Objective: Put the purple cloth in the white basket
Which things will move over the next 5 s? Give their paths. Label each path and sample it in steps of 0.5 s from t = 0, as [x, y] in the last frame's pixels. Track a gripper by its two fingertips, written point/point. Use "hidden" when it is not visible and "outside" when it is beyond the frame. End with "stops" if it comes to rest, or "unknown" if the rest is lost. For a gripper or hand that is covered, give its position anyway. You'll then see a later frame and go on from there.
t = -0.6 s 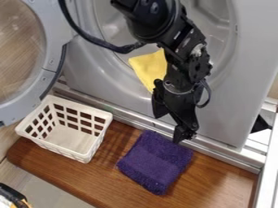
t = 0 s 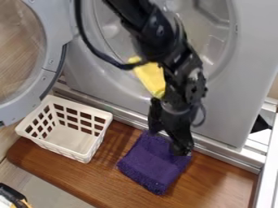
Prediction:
purple cloth: [155, 162] [154, 161] [154, 160] [150, 150] [143, 134] [137, 119] [122, 109] [97, 110] [88, 118] [84, 120] [80, 123]
black robot gripper: [152, 133]/[175, 155] [155, 145]/[174, 164] [158, 157]/[173, 174] [155, 150]/[168, 167] [148, 132]/[160, 148] [141, 113]/[152, 129] [126, 101]/[137, 115] [103, 102]/[115, 112] [97, 110]/[110, 121] [92, 115]/[108, 127] [87, 119]/[106, 133]

